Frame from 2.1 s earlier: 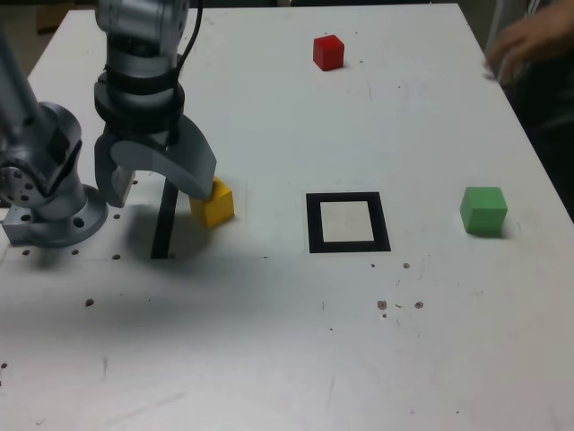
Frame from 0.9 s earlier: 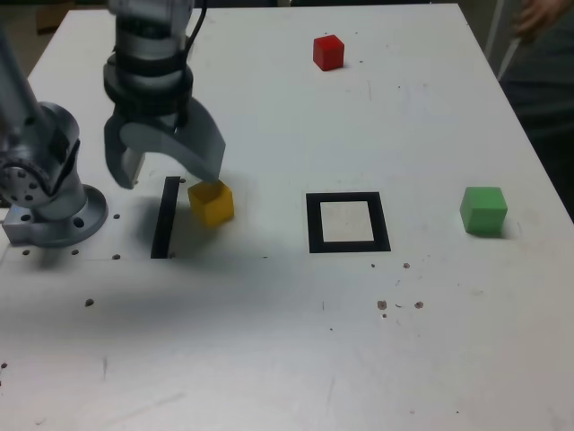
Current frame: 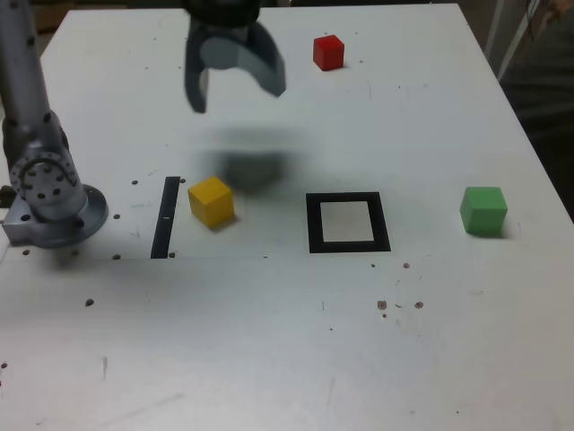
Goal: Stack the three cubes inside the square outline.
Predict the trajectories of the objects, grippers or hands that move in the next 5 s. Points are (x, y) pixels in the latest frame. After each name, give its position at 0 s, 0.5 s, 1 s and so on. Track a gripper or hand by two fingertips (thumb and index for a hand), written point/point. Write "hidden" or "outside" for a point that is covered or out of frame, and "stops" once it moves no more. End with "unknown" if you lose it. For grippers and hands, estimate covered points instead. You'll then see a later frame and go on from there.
red cube: (328, 53) (328, 53) (328, 53) (328, 53) (328, 53) (328, 53) (328, 53) (327, 53) (322, 54) (320, 70) (320, 107)
gripper: (279, 109)/(208, 99) (315, 77)/(249, 71) (340, 48)/(280, 47) (348, 42)/(293, 44) (357, 48)/(307, 51) (355, 57)/(316, 61) (335, 58)/(320, 60) (333, 59)/(318, 61) (326, 63)/(310, 63) (325, 78)/(307, 79) (333, 115)/(312, 115)

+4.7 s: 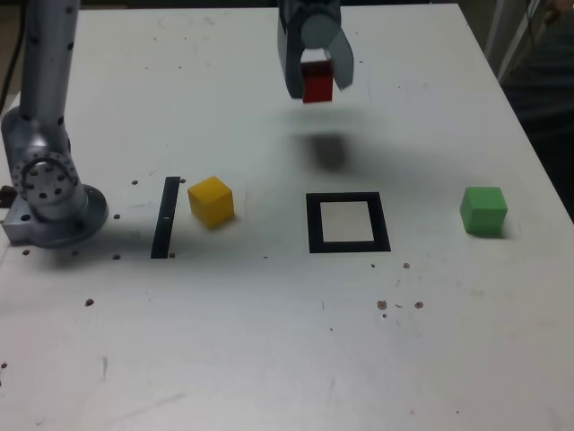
red cube: (317, 82) (323, 129) (331, 171) (338, 194) (342, 206) (343, 212) stops
gripper: (327, 90)/(307, 91) (338, 138)/(315, 138) (343, 183)/(320, 183) (353, 205)/(330, 205) (356, 218)/(331, 218) (401, 218)/(324, 218) (387, 177)/(307, 183) (317, 165)/(238, 163) (251, 187)/(183, 158) (233, 195)/(179, 151) (243, 217)/(195, 176)

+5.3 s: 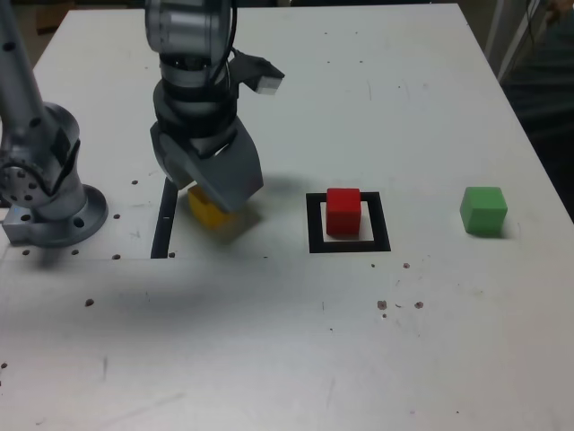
yellow cube: (211, 202) (209, 201) (213, 189) (236, 147) (274, 134) (307, 150) (340, 165) (344, 175) (346, 185) stops
gripper: (233, 214)/(199, 186) (227, 212)/(210, 198) (233, 202)/(216, 190) (257, 151)/(235, 142) (294, 136)/(269, 129) (331, 150)/(305, 146) (353, 172)/(327, 167) (356, 183)/(331, 178) (402, 197)/(328, 182) (400, 186)/(321, 173) (405, 120)/(324, 103)

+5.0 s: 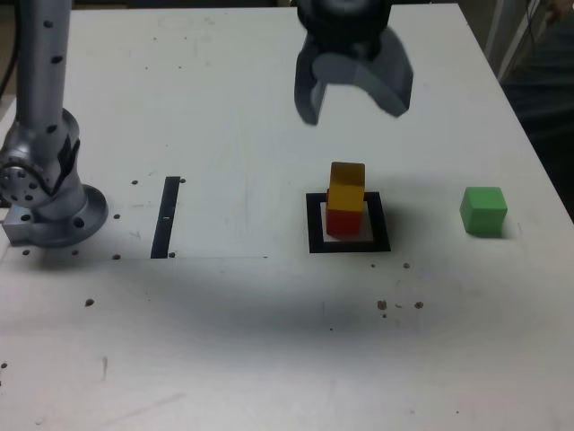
green cube: (483, 211) (483, 211) (483, 211) (483, 211) (483, 211) (483, 211) (479, 208) (471, 203) (433, 159) (374, 125) (346, 141)
gripper: (403, 125)/(322, 109) (466, 112)/(384, 84) (510, 136)/(423, 114) (532, 169)/(443, 165) (527, 211)/(447, 206) (492, 229)/(456, 226) (480, 225)/(460, 224) (474, 223)/(454, 221) (444, 174)/(422, 172) (377, 139)/(355, 136) (353, 159)/(331, 156)

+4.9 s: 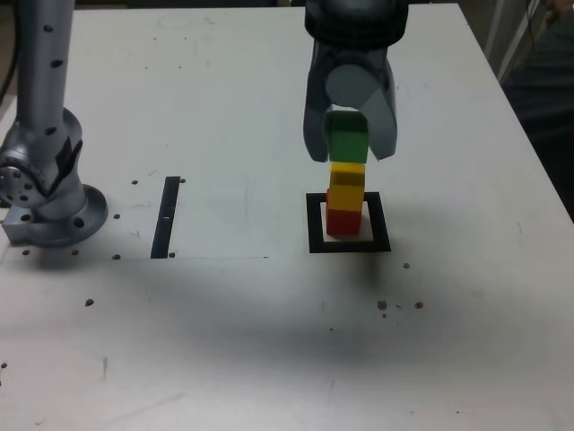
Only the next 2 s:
green cube: (348, 136) (344, 152) (347, 158) stops
human hand: outside outside outside (533, 68)/(523, 65) (535, 92)/(528, 83)
gripper: (358, 154)/(336, 152) (355, 170)/(334, 167) (413, 168)/(327, 160) (405, 160)/(318, 154) (346, 132)/(260, 128)

